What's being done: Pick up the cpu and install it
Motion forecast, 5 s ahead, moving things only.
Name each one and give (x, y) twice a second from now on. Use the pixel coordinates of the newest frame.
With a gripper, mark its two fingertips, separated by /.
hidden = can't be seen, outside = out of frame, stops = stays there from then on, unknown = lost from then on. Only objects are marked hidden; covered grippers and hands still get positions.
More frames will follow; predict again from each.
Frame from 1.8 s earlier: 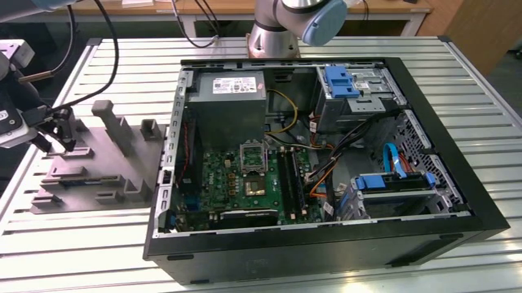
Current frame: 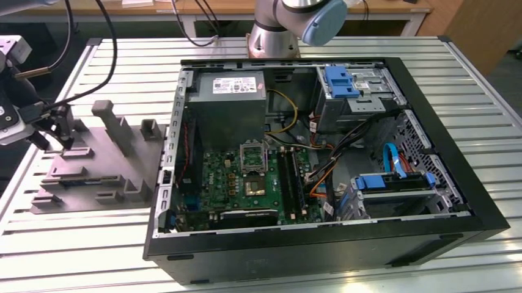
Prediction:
square silver CPU chip: (54, 146) (53, 145) (52, 144) (51, 143) (51, 142) (50, 141) (49, 140) (48, 139) (48, 138) stops
gripper: (71, 150)/(50, 151) (70, 149)/(50, 150) (70, 149)/(49, 150) (70, 148)/(49, 149) (69, 147)/(48, 149) (68, 146)/(47, 148) (67, 145)/(46, 147) (66, 144)/(45, 146) (65, 143)/(44, 145) stops

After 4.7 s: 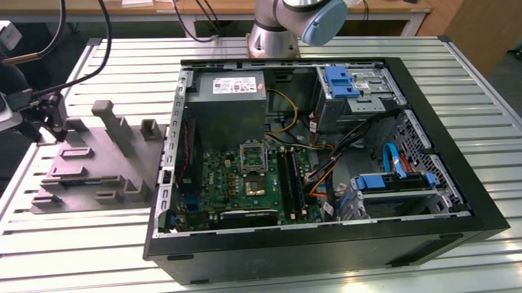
square silver CPU chip: (47, 137) (45, 136) (44, 135) (43, 134) (41, 132) (40, 130) (39, 129) (37, 128) (36, 127) stops
gripper: (64, 142)/(43, 143) (63, 141)/(41, 142) (62, 139)/(40, 141) (60, 138)/(38, 139) (59, 136)/(37, 138) (58, 135)/(35, 136) (56, 134)/(34, 135) (55, 132)/(33, 134) stops

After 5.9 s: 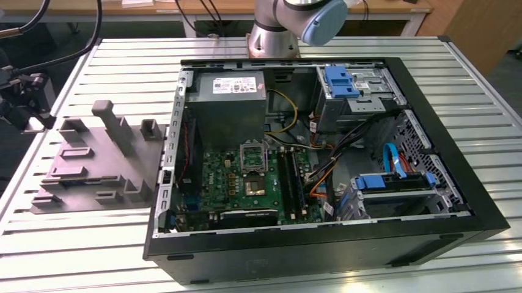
square silver CPU chip: (33, 125) (32, 123) (29, 121) (27, 119) (25, 117) (23, 115) (22, 113) (20, 112) (20, 111) (18, 109) (15, 106)
gripper: (52, 129)/(29, 131) (51, 127)/(28, 129) (49, 125)/(25, 127) (46, 123)/(23, 124) (44, 120)/(20, 121) (42, 118)/(18, 120) (41, 117)/(17, 119) (40, 115)/(16, 117) (39, 115)/(15, 116) (38, 113)/(13, 114) (36, 111)/(11, 112)

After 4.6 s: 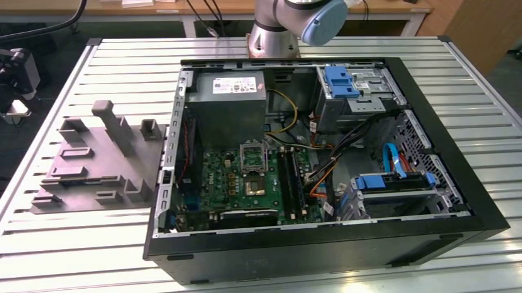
square silver CPU chip: (17, 108) (15, 106) (14, 104) (11, 101) (8, 98) (5, 94) (2, 90) (1, 89) stops
gripper: (37, 112)/(13, 114) (36, 111)/(11, 112) (34, 109)/(9, 110) (31, 106)/(6, 107) (29, 103)/(3, 105) (26, 100)/(0, 101) (22, 95)/outside (18, 91)/outside stops

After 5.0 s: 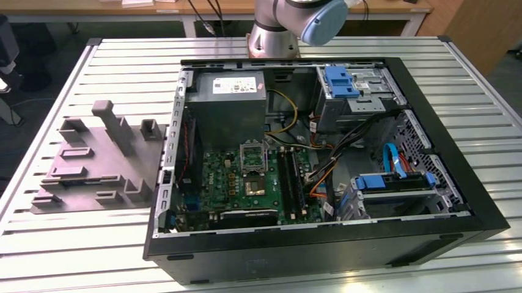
square silver CPU chip: (0, 85) (1, 84) (1, 83) (3, 83) (6, 83) (7, 83) (8, 83) (9, 83) stops
gripper: (18, 89)/outside (20, 89)/outside (21, 89)/outside (22, 89)/outside (26, 89)/outside (27, 89)/(0, 91) (28, 89)/(1, 90) (29, 89)/(2, 90) (30, 89)/(3, 90) (31, 89)/(4, 90) (34, 89)/(8, 90)

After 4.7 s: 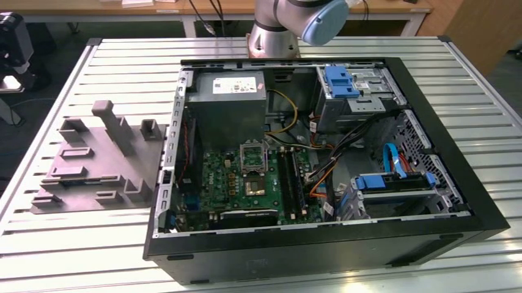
square silver CPU chip: (11, 83) (13, 83) (15, 83) (17, 83) (21, 83) (22, 83) (23, 83) (26, 83) (29, 83) (32, 83) (34, 83)
gripper: (31, 89)/(4, 90) (35, 89)/(8, 90) (35, 89)/(9, 90) (37, 89)/(10, 90) (39, 89)/(12, 90) (41, 88)/(14, 90) (43, 88)/(16, 90) (46, 88)/(19, 90) (49, 88)/(22, 89) (52, 88)/(25, 89) (53, 88)/(27, 89)

